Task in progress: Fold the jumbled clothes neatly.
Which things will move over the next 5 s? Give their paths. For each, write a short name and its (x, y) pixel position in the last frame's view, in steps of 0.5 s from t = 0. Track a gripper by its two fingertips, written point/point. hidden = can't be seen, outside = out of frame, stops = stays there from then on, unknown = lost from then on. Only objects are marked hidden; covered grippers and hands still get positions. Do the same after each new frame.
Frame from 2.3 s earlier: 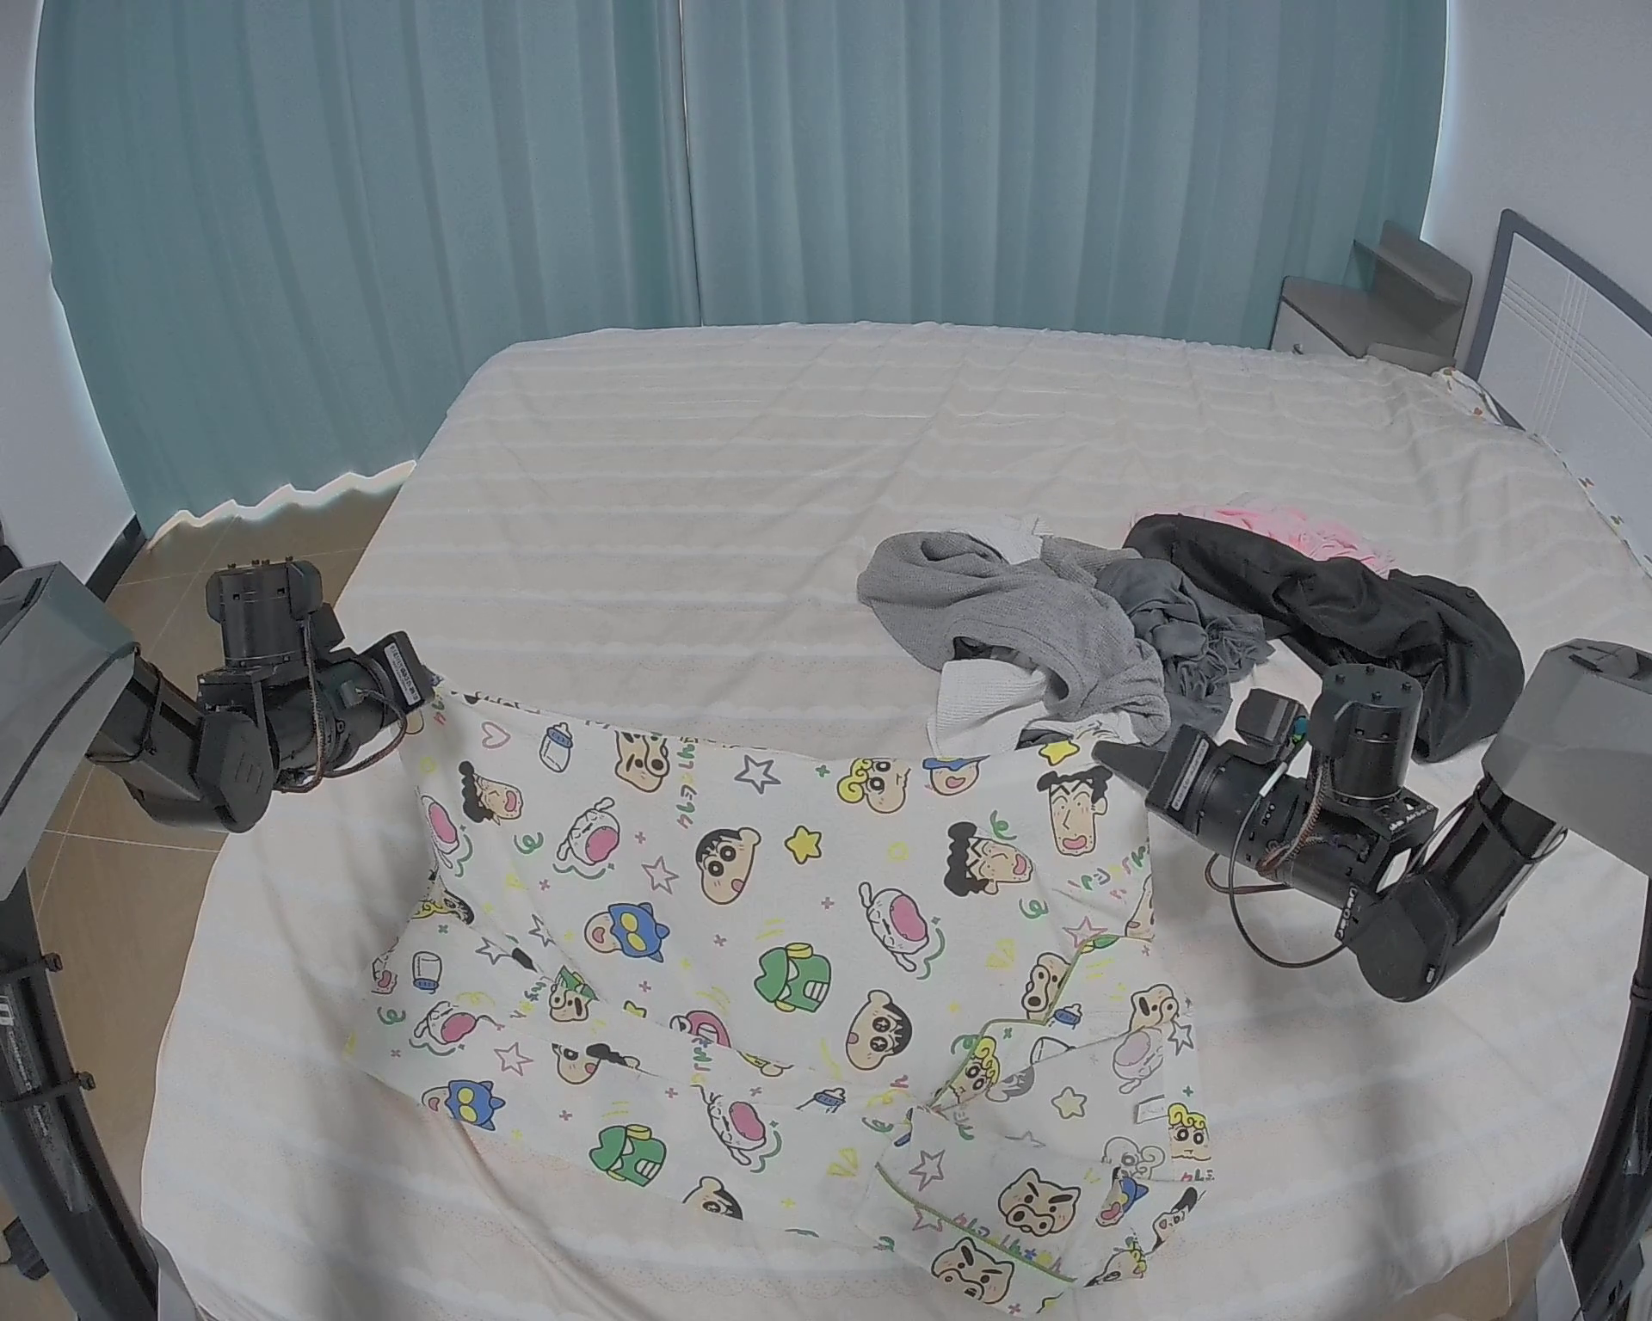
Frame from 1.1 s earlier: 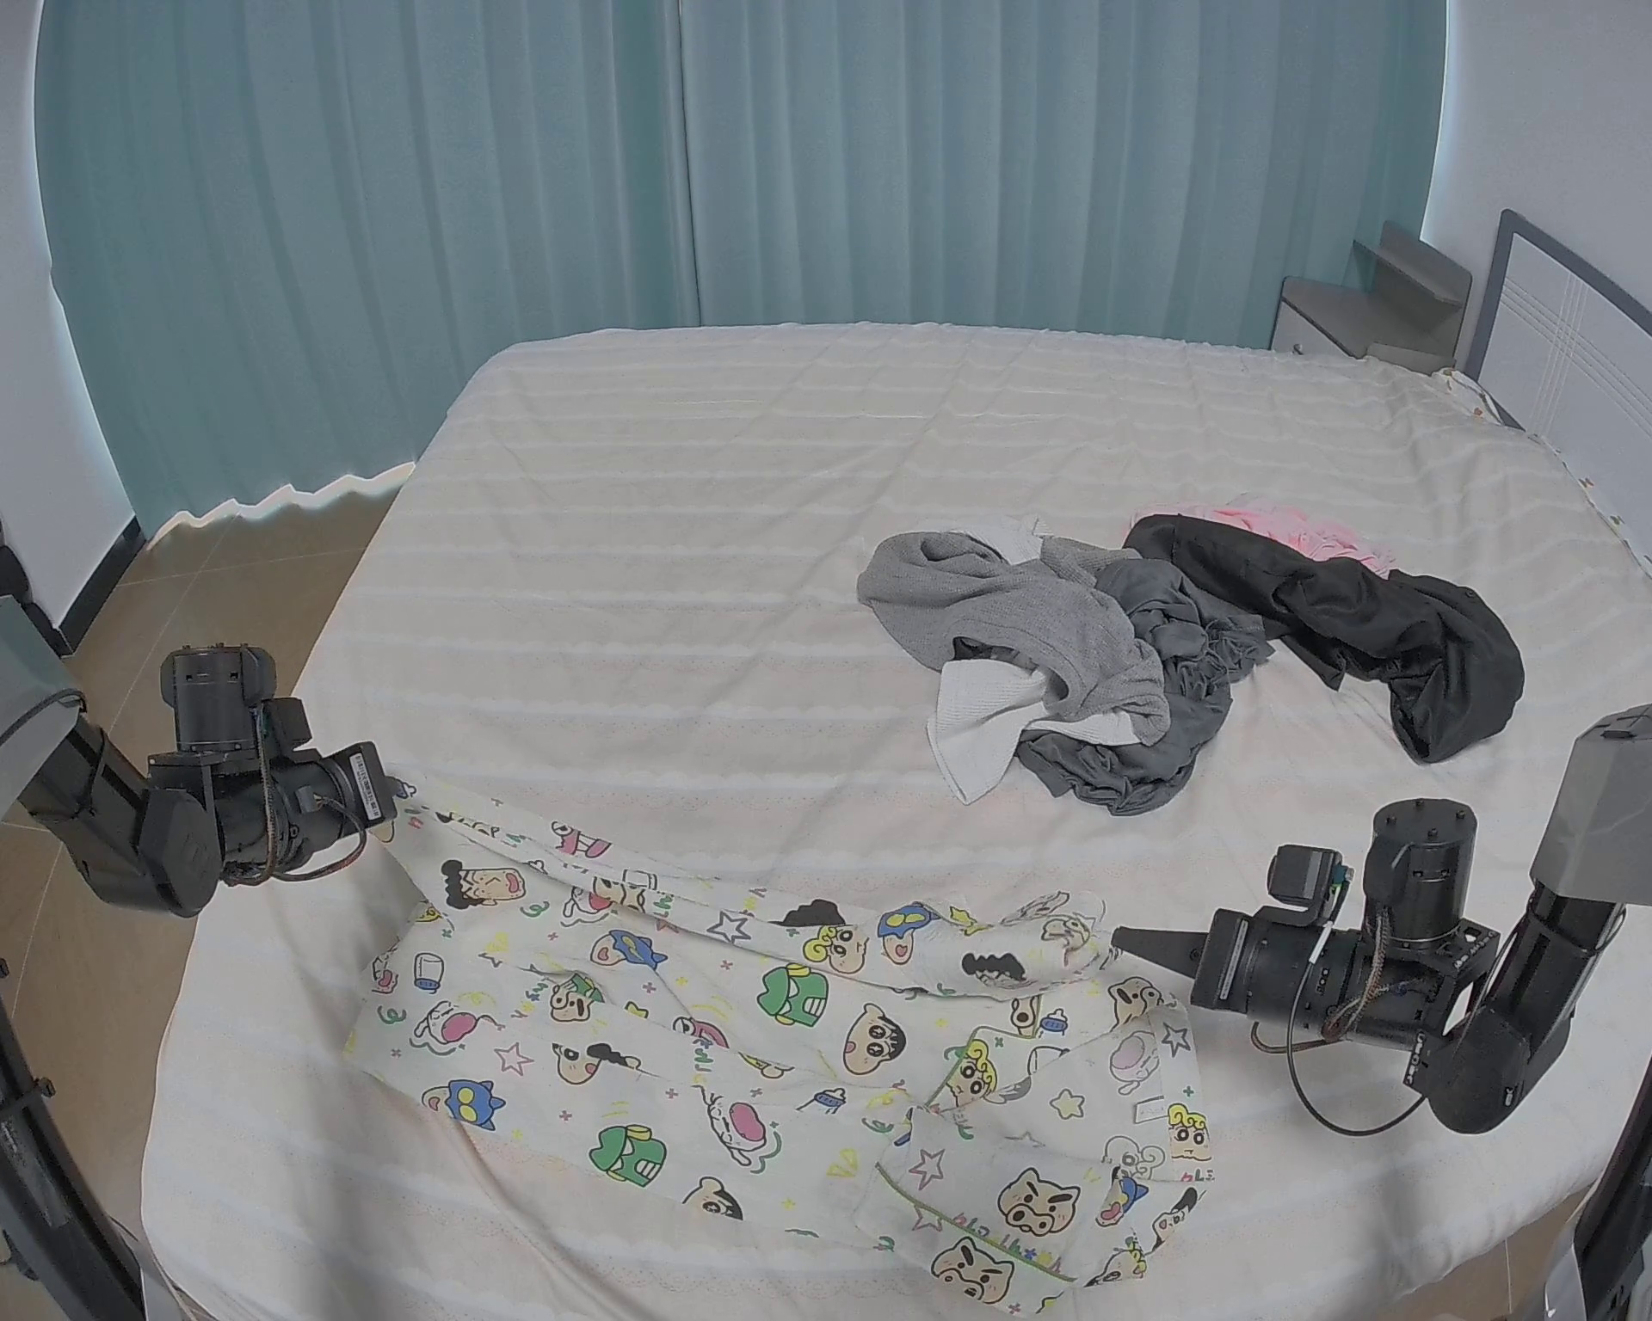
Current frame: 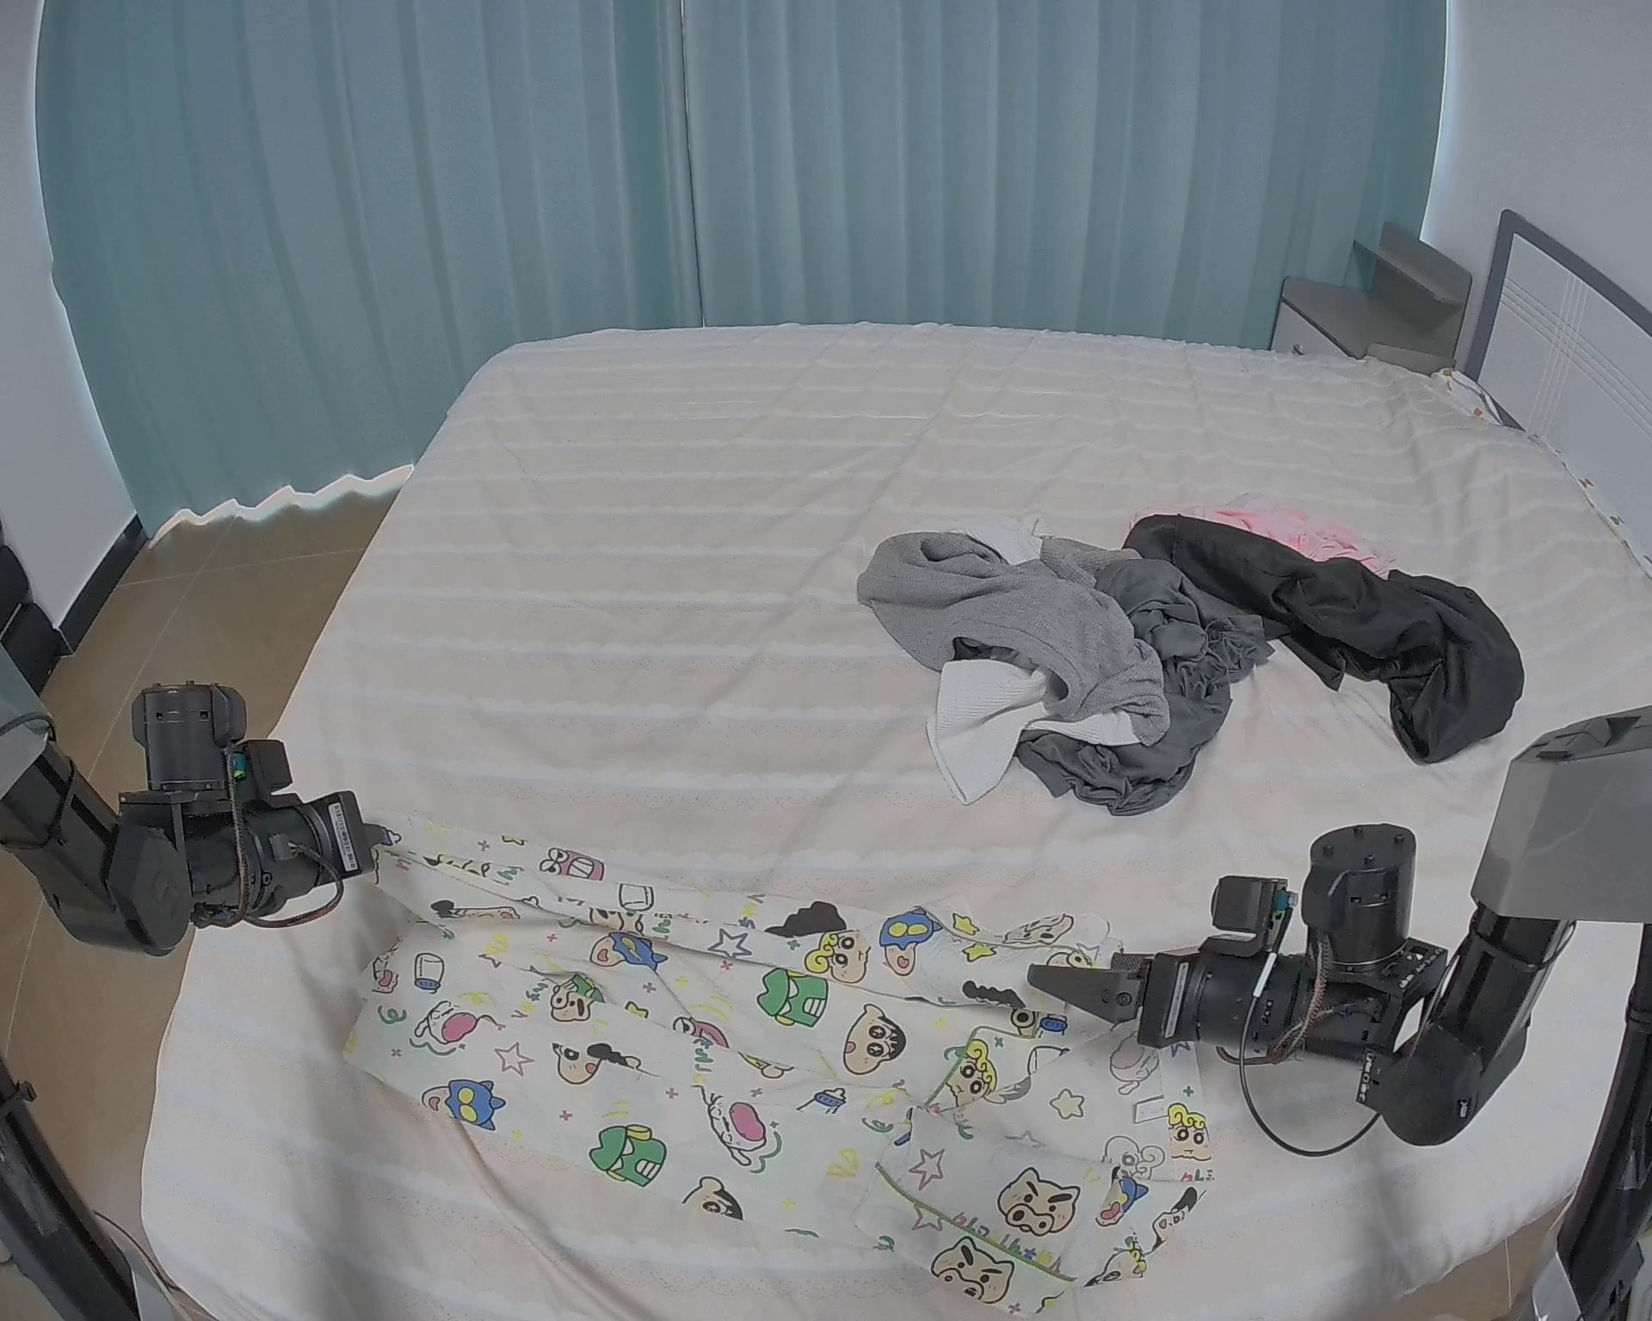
robot's left gripper: (373, 836)/(377, 834) (375, 836)/(379, 835) (376, 839)/(380, 838) (376, 836)/(380, 835) (370, 798)/(375, 797) (381, 794)/(386, 794) (399, 859)/(403, 859) (343, 902)/(432, 886) (313, 893)/(354, 805) (342, 978)/(344, 863) (340, 1001)/(330, 889)
robot's right gripper: (1035, 971)/(1116, 962) (993, 967)/(1078, 957) (974, 996)/(1071, 963) (1027, 967)/(1032, 965) (1071, 973)/(1077, 971) (1093, 1062)/(1097, 1059) (1090, 1139)/(1095, 1136) (1064, 1170)/(1156, 1107) (1090, 1050)/(1185, 1014) (1069, 1059)/(1171, 1043) (1070, 1097)/(1173, 1082)

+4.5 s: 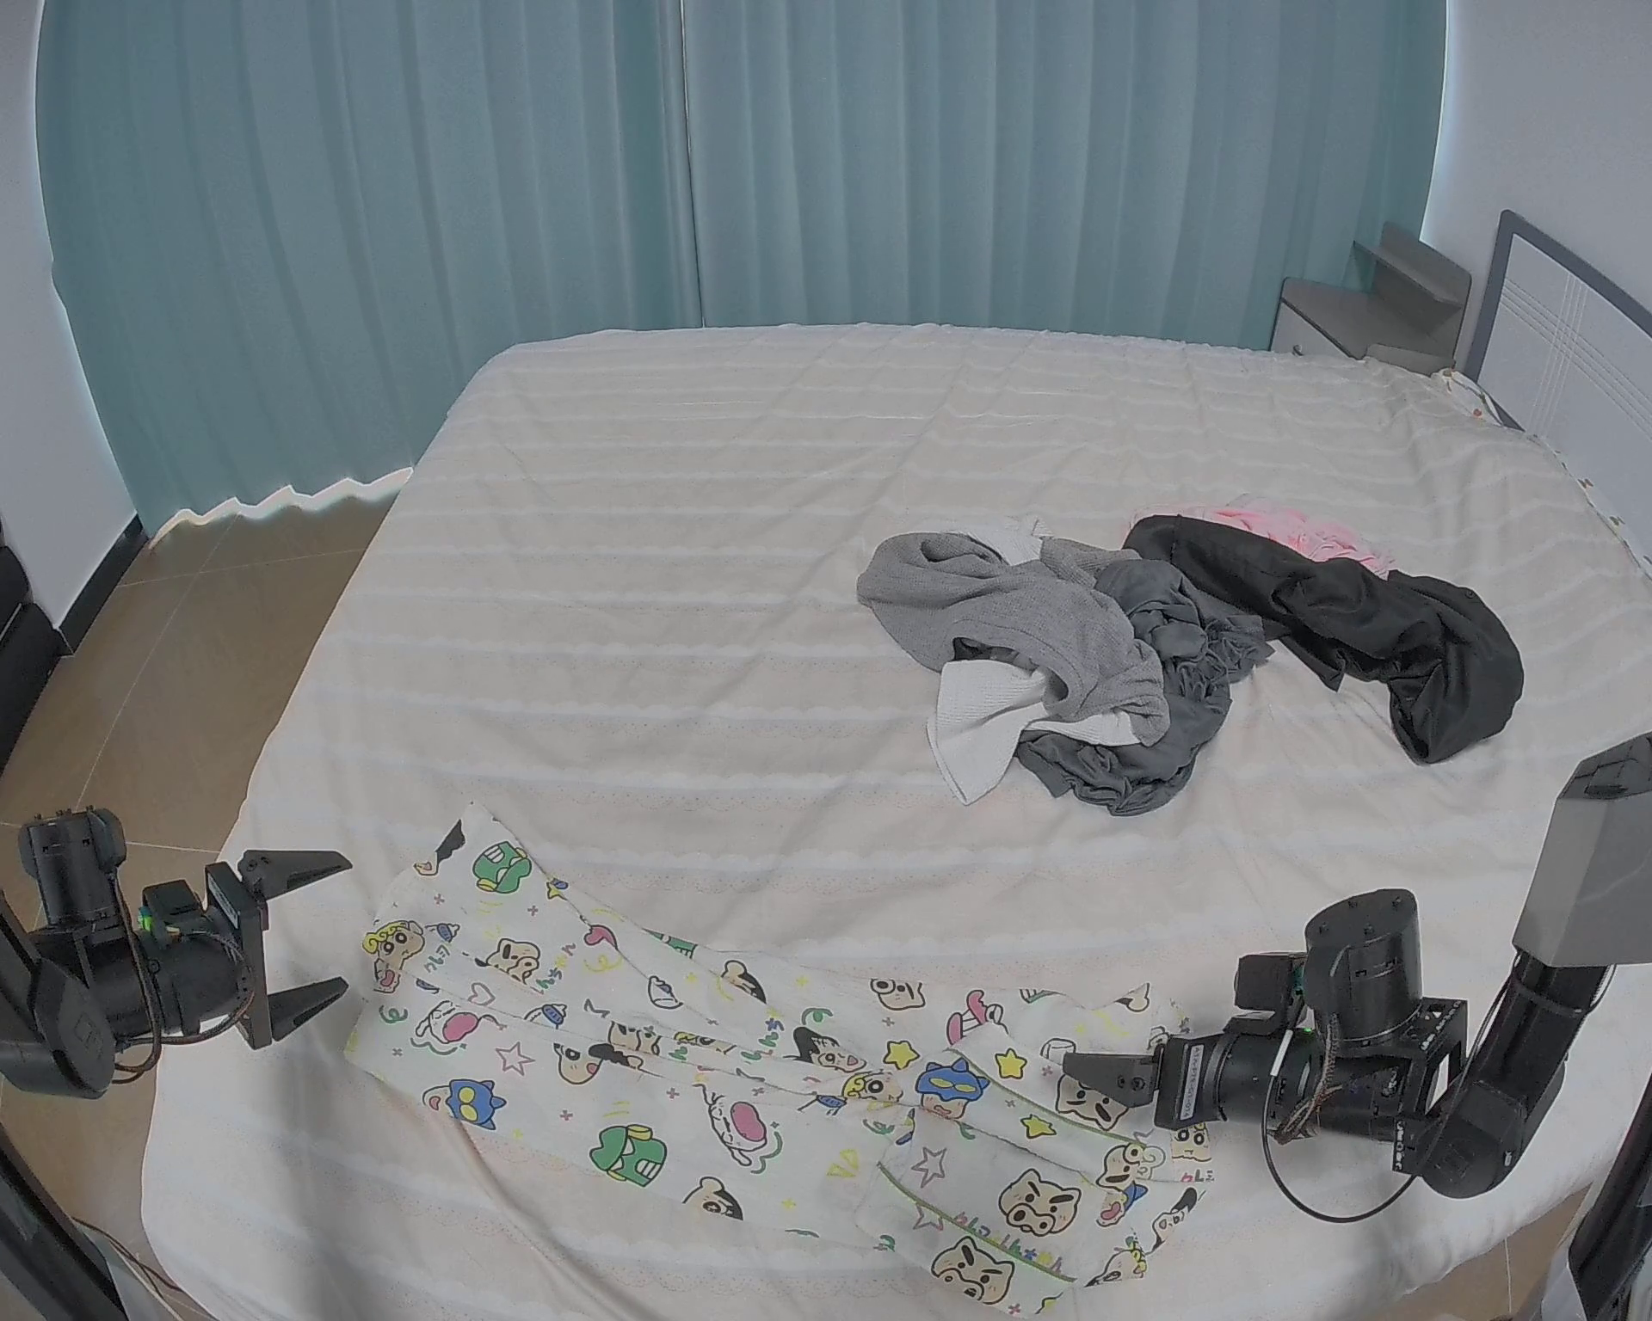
robot's left gripper: (342, 978)/(344, 863) (340, 1001)/(330, 889) (344, 1011)/(334, 898) (345, 1012)/(335, 899) (345, 1014)/(335, 902) (345, 1014)/(336, 903) (347, 1017)/(338, 906) (314, 996)/(331, 904) (312, 923)/(367, 865) (350, 892)/(436, 891) (400, 938)/(485, 941)
robot's right gripper: (1069, 1059)/(1171, 1043) (1070, 1097)/(1173, 1082) (1098, 1108)/(1107, 1107) (1082, 1059)/(1087, 1058) (1092, 990)/(1097, 990) (1061, 998)/(1128, 994) (1023, 960)/(1123, 963) (1029, 961)/(1123, 974) (1069, 929)/(1158, 950) (1068, 941)/(1158, 960) (1062, 948)/(1153, 964)

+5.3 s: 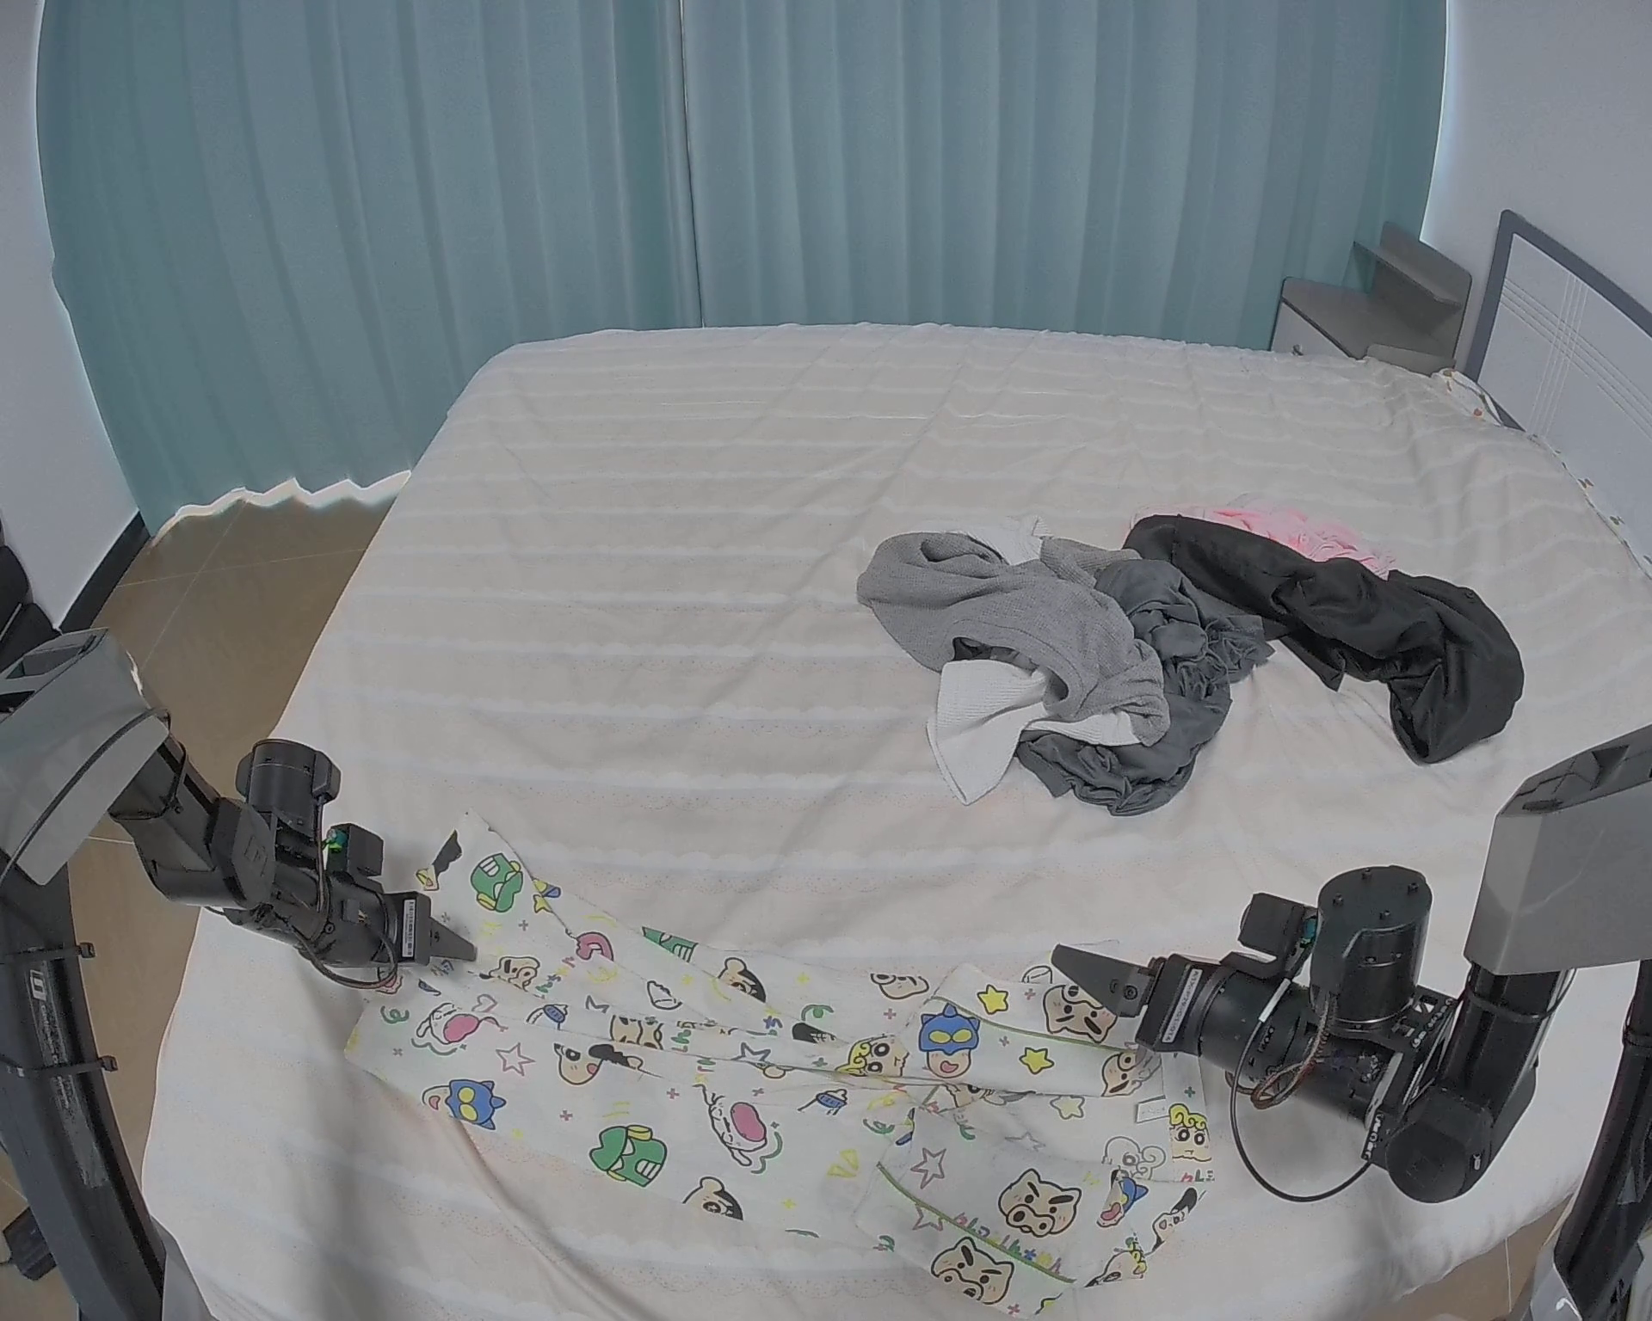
white cartoon-print shirt: (795, 1078) (757, 1076) (720, 1075) (642, 1066) (536, 1051) (533, 1041) (567, 1047) (605, 1057) (643, 1066) (654, 1031) (653, 1000)
robot's left gripper: (422, 955)/(473, 954) (427, 959)/(433, 958) (357, 939)/(363, 939) (235, 925)/(239, 924) (121, 891)/(125, 889) (211, 866)/(216, 863) (445, 872)/(454, 870) (650, 938)/(712, 915) (599, 959)/(736, 892) (492, 1021)/(609, 937) (466, 1009)/(559, 915)
robot's right gripper: (1061, 952)/(1152, 967) (1063, 955)/(1154, 971) (1065, 955)/(1156, 972) (1067, 949)/(1157, 966) (1069, 947)/(1158, 964) (1071, 942)/(1160, 961) (1075, 939)/(1162, 957) (1076, 938)/(1163, 957) (1073, 947)/(1161, 965) (1046, 973)/(1137, 985) (1006, 977)/(1101, 984)

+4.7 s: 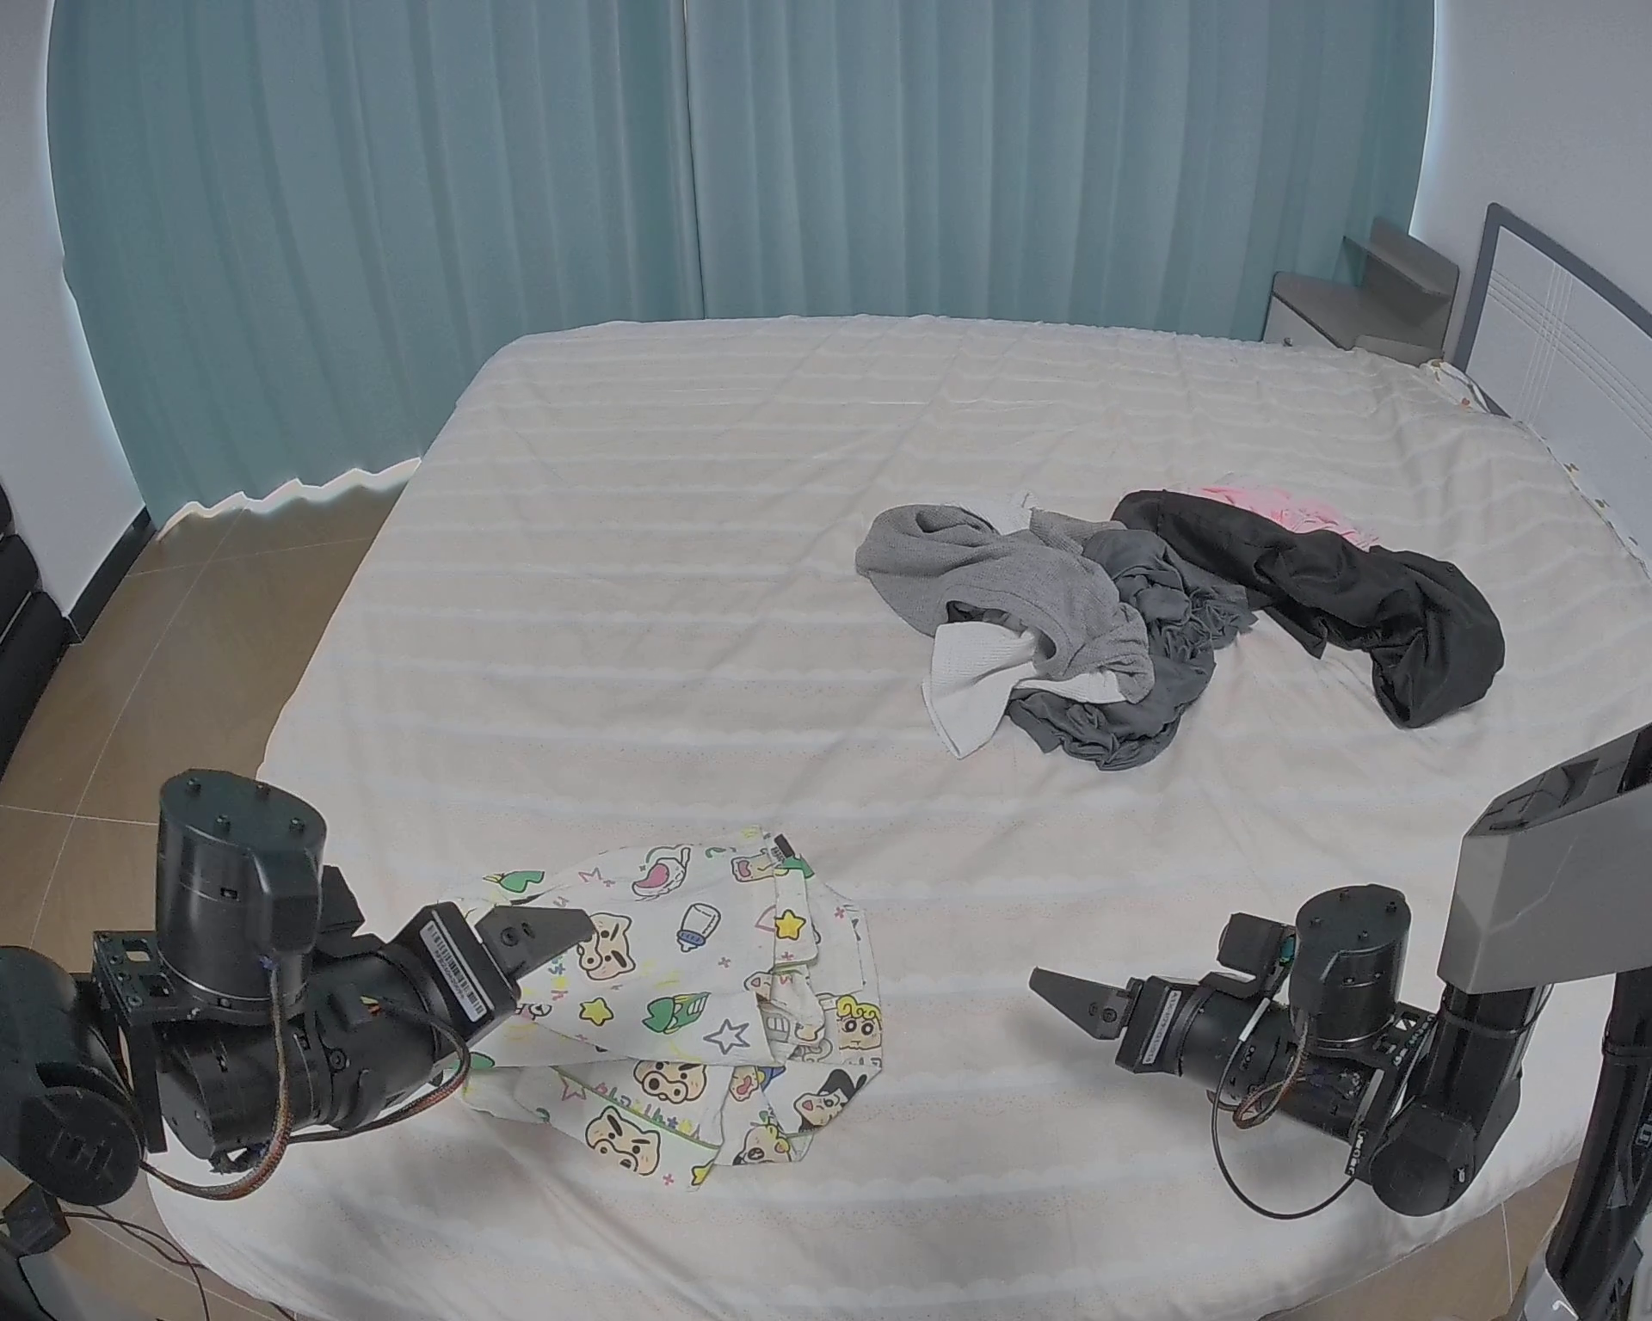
white cartoon-print shirt: (656, 1006) (650, 996) (730, 1000) (748, 1011) stops
robot's left gripper: (476, 1017)/(584, 929) (445, 996)/(530, 895) (431, 990)/(513, 887) (433, 994)/(516, 893) stops
robot's right gripper: (1040, 975)/(1131, 986) (968, 988)/(1070, 992) (816, 945)/(934, 949) (792, 994)/(911, 993) (785, 1037)/(880, 1031) (850, 1059)/(857, 1059) (905, 1113)/(911, 1112) (820, 1096)/(935, 1082) (781, 1079)/(903, 1067) (844, 1085)/(849, 1084) (899, 1124)/(905, 1123)

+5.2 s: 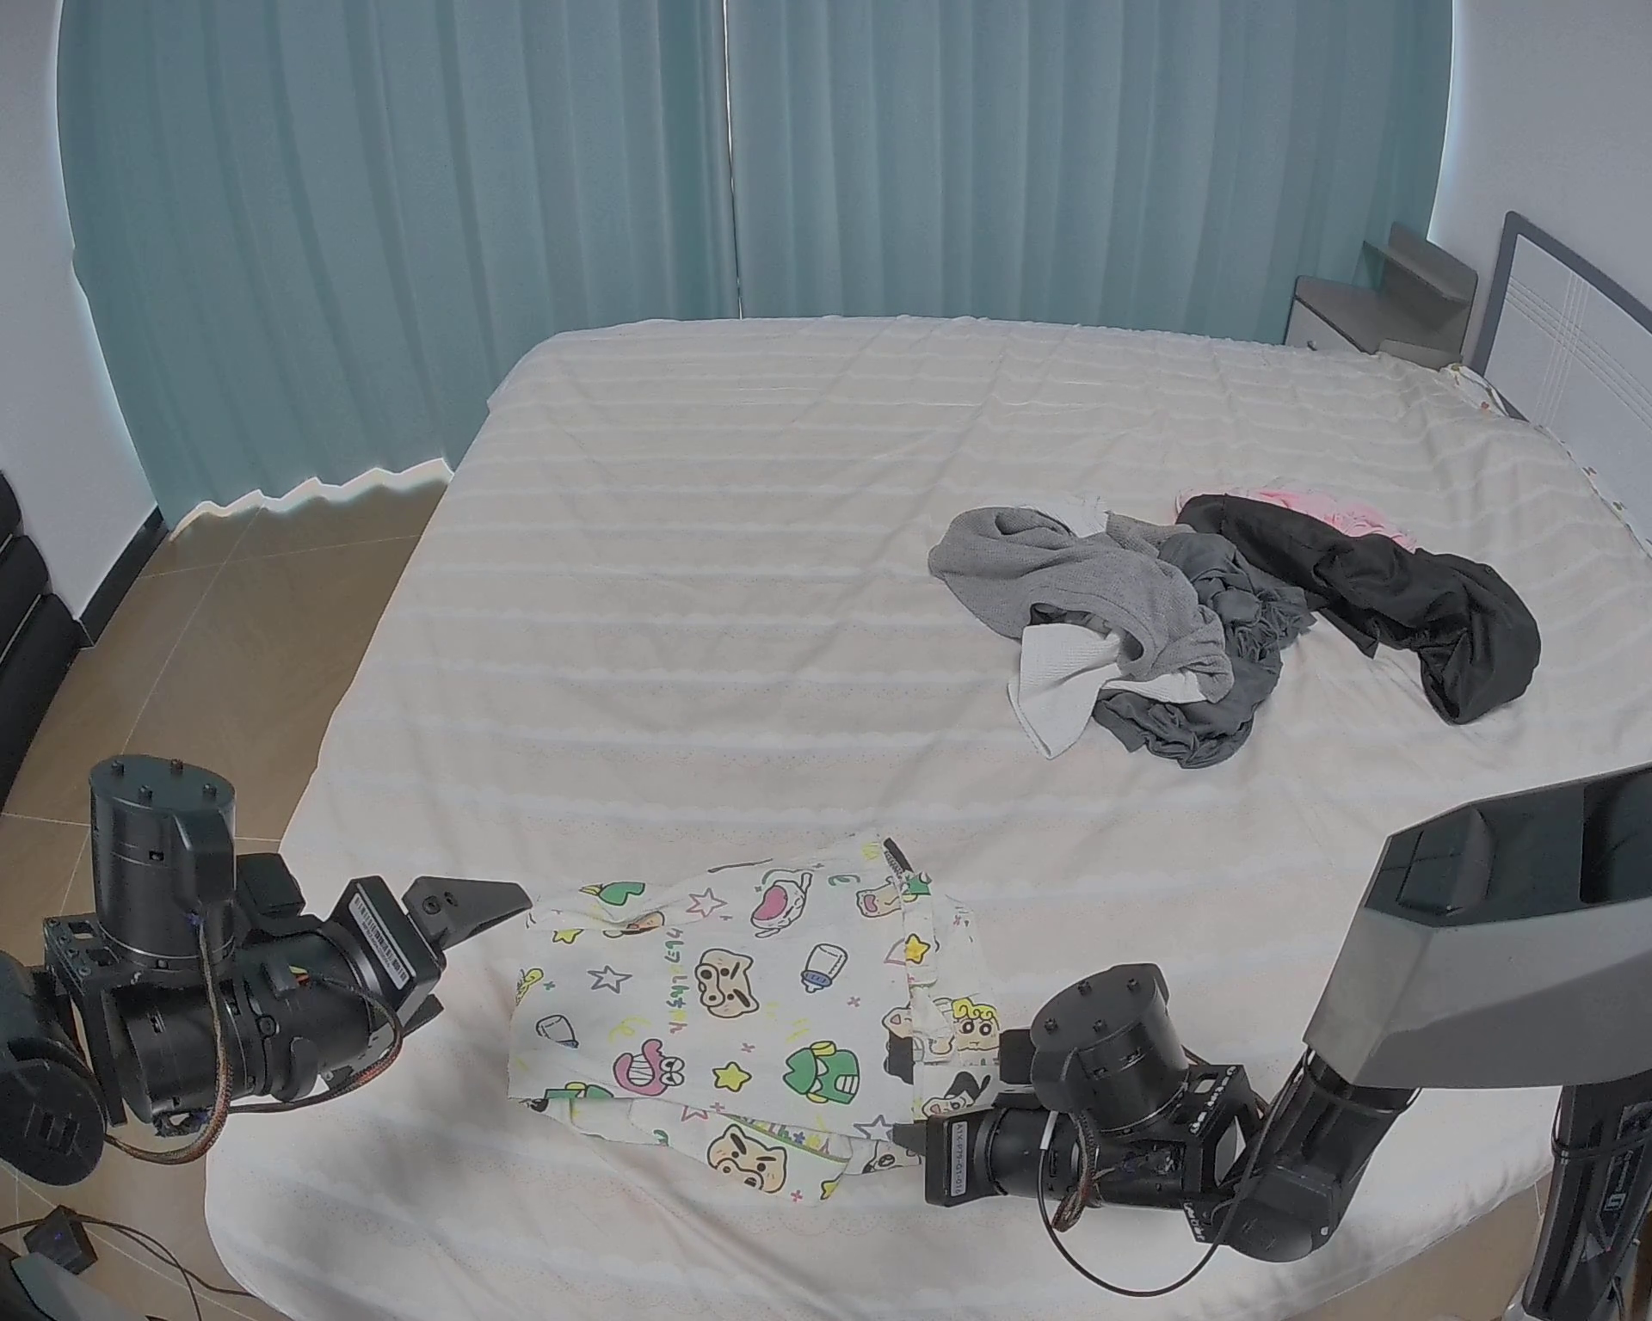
white cartoon-print shirt: (754, 1014) (754, 1014) (754, 1014) (754, 1014) (754, 1014) (741, 1014) (772, 1015) (804, 1016) (832, 1022) (842, 1054) (834, 1091)
robot's left gripper: (438, 1002)/(522, 902) (422, 1004)/(515, 925) (456, 990)/(549, 940) (517, 1003)/(603, 956) (559, 1023)/(647, 977) (623, 1000)/(630, 996) (634, 978)/(642, 973) (669, 972)/(678, 967) (730, 971)/(739, 965) (724, 1016)/(733, 1012) (691, 1085)/(751, 1061)
robot's right gripper: (899, 1128)/(907, 1127) (884, 1121)/(1000, 1103) (943, 1022)/(1054, 1026) (900, 1008)/(1011, 1016) (826, 1010)/(934, 1021) (853, 1011)/(860, 1012) (872, 995)/(879, 997) (899, 988)/(906, 989) (947, 986)/(955, 987) (968, 1033)/(976, 1034) (944, 1098)/(1025, 1095)

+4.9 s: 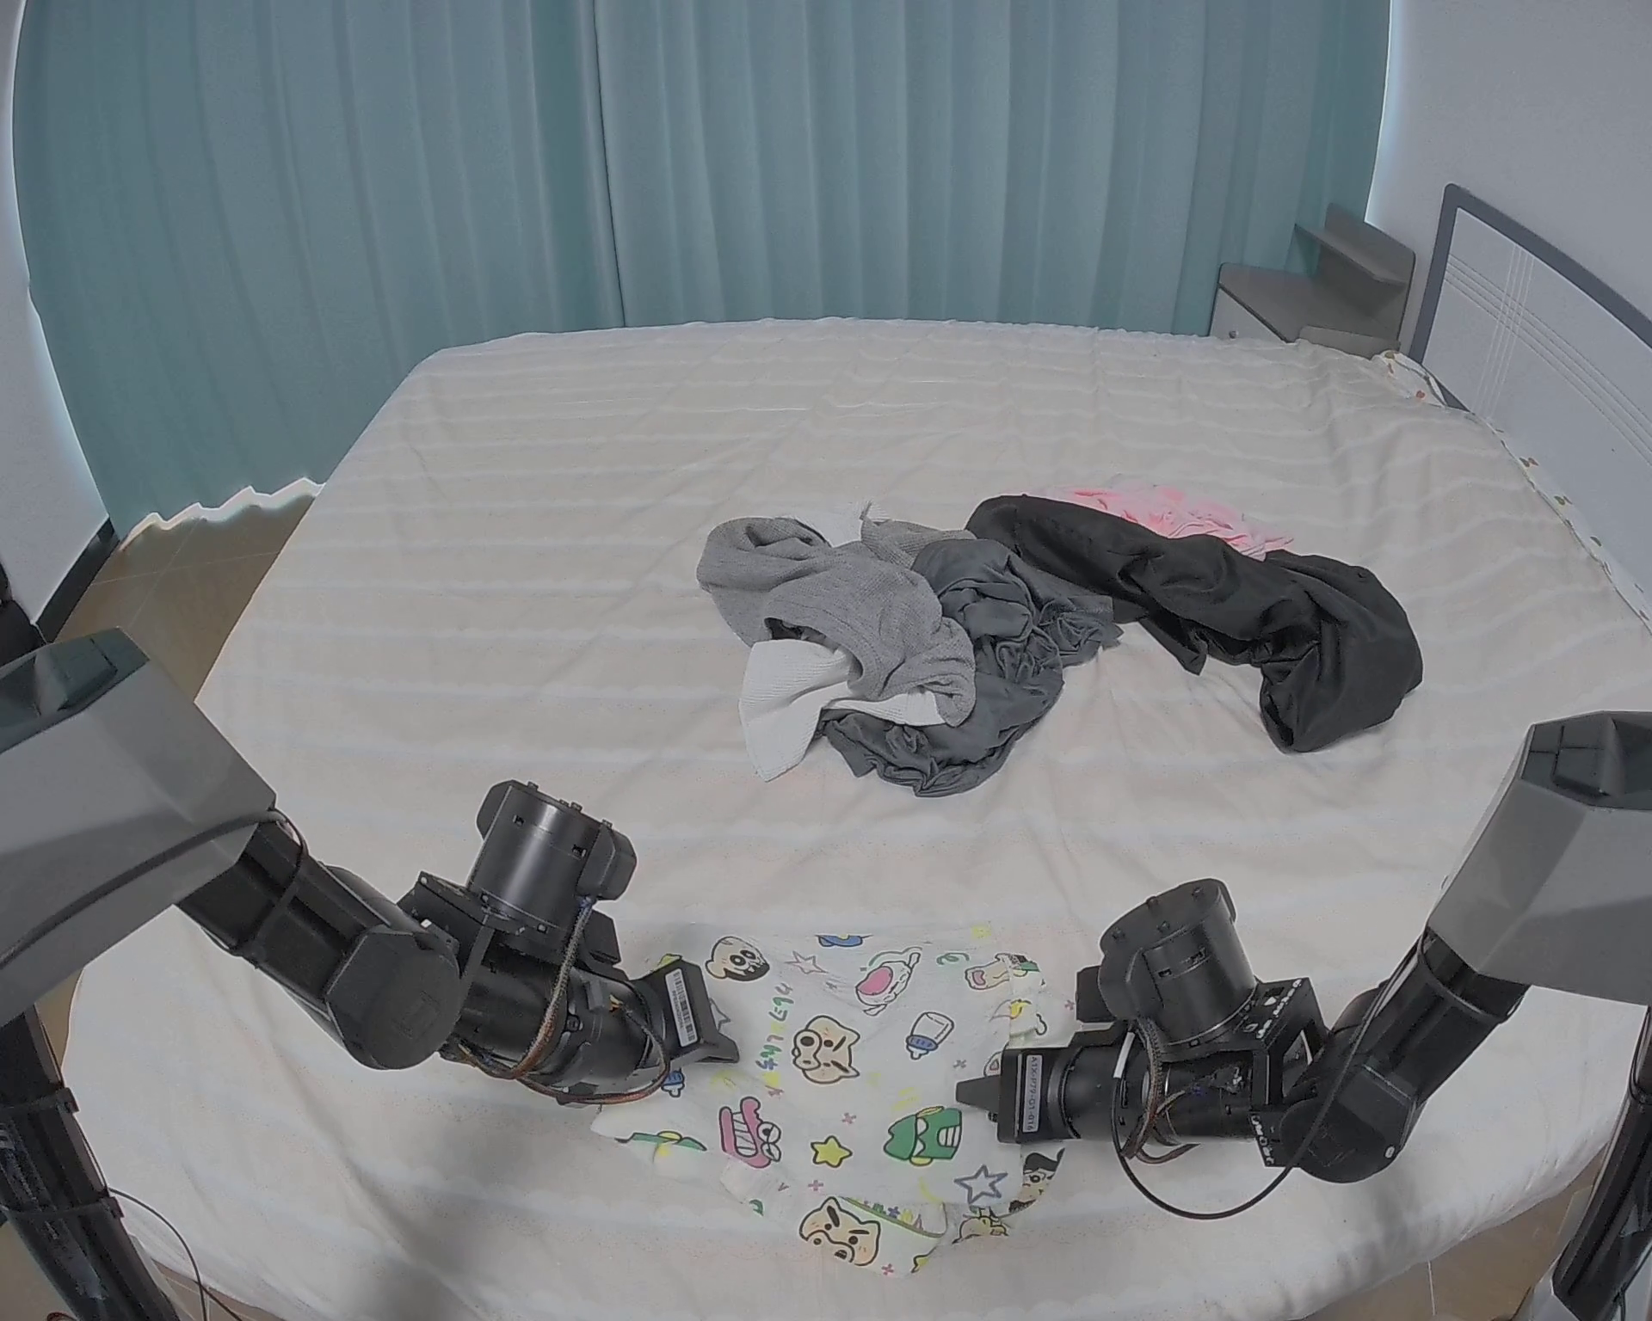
robot's left gripper: (712, 1062)/(732, 1053) (620, 1156)/(745, 1118) (588, 1176)/(715, 1140) (387, 995)/(512, 934) (6, 954)/(70, 888) outside (12, 1086)/(93, 1092) (81, 1105)/(199, 1168) stops
robot's right gripper: (965, 1086)/(997, 1085) (950, 1153)/(1070, 1139) (988, 1150)/(1110, 1135) (1184, 955)/(1313, 944) (1563, 854)/outside (1627, 983)/outside (1557, 1105)/(1648, 1034) (1557, 1111)/(1642, 1056) (1588, 1083)/outside (1625, 1064)/outside (1583, 1082)/outside

